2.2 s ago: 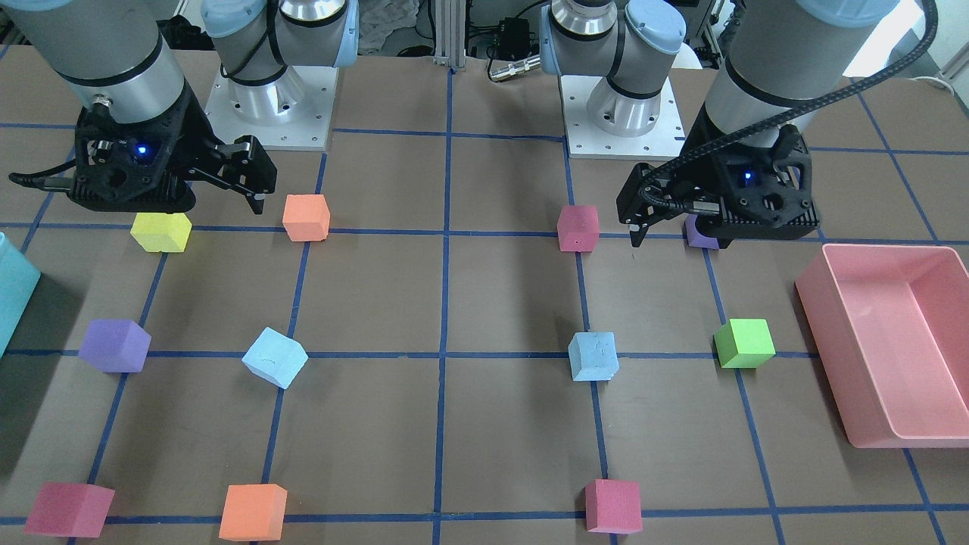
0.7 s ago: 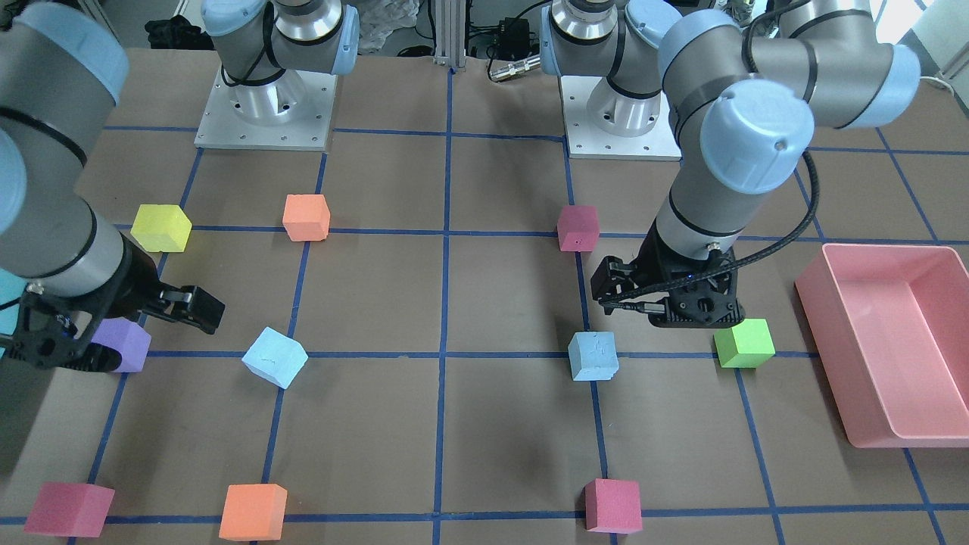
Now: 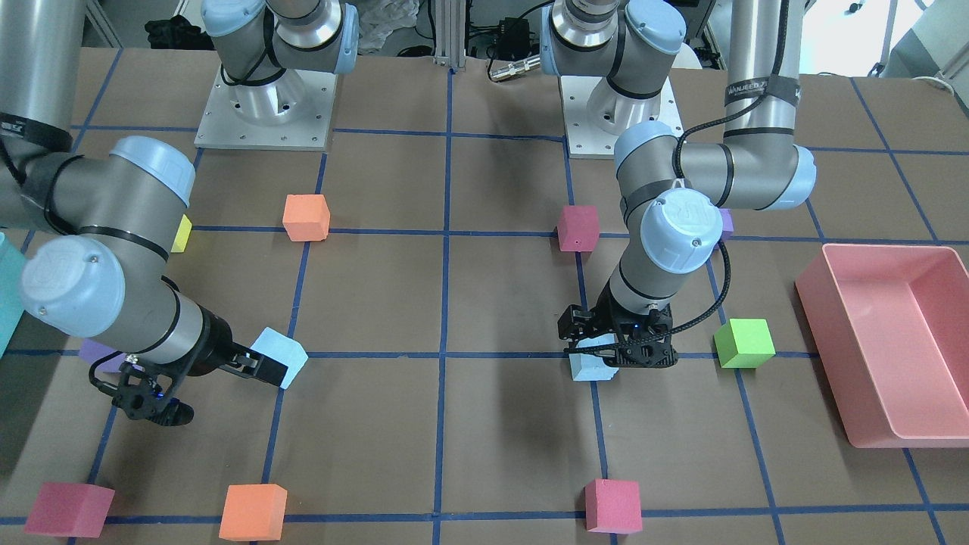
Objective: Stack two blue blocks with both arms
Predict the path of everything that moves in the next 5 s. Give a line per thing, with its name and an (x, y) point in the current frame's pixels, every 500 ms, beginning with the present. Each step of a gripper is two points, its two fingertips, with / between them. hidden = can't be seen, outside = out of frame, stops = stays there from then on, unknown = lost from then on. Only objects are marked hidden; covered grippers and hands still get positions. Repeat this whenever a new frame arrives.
light blue block: (274, 357) (274, 357) (274, 357) (305, 342) (369, 311) (433, 279) (439, 281) stops
light blue block: (594, 356) (594, 356) (592, 360) (594, 362) (601, 363) (608, 363) (605, 346) (599, 330) (585, 320) (572, 311) (529, 292)
robot's left gripper: (627, 346)/(572, 346) (617, 352)/(565, 351) (606, 358)/(575, 358) (611, 367)/(579, 366) (615, 365)/(582, 364) (623, 358)/(591, 357) (621, 345)/(589, 343) (618, 323)/(585, 321) (610, 311)/(577, 309) (592, 306)/(559, 304) (554, 289)/(522, 289)
robot's right gripper: (280, 378)/(228, 359) (297, 365)/(249, 344) (302, 362)/(256, 342) (297, 362)/(268, 350) (377, 301)/(343, 295) (444, 269)/(411, 272) (453, 280)/(423, 283) (460, 276)/(430, 278) (464, 275)/(422, 278) (459, 271)/(406, 273) (385, 284)/(326, 288)

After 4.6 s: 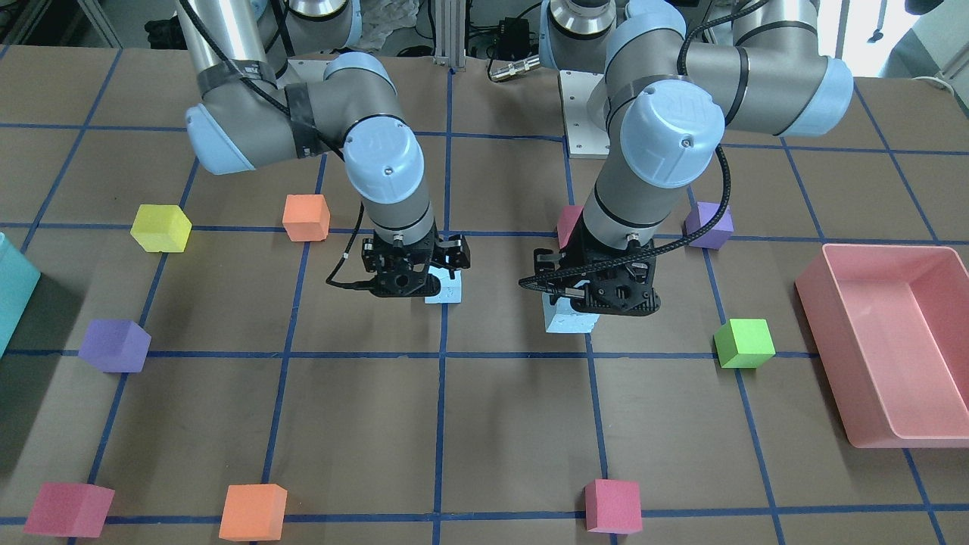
light blue block: (569, 309) (518, 288) (468, 268) (455, 269) (445, 270) (443, 263) stops
robot's left gripper: (587, 303)/(554, 302) (538, 283)/(507, 282) (484, 262)/(454, 261) (465, 263)/(436, 262) (458, 267)/(429, 266) (454, 265)/(426, 264) (456, 263)/(426, 262) (468, 260)/(413, 257) (493, 262)/(431, 258) (639, 235)/(568, 229) (732, 197)/(654, 192)
robot's right gripper: (451, 274)/(396, 276) (364, 282)/(304, 285) (305, 244)/(238, 243) (289, 211)/(218, 208) (288, 179)/(216, 176) (267, 176)/(194, 173) (261, 176)/(188, 173) stops

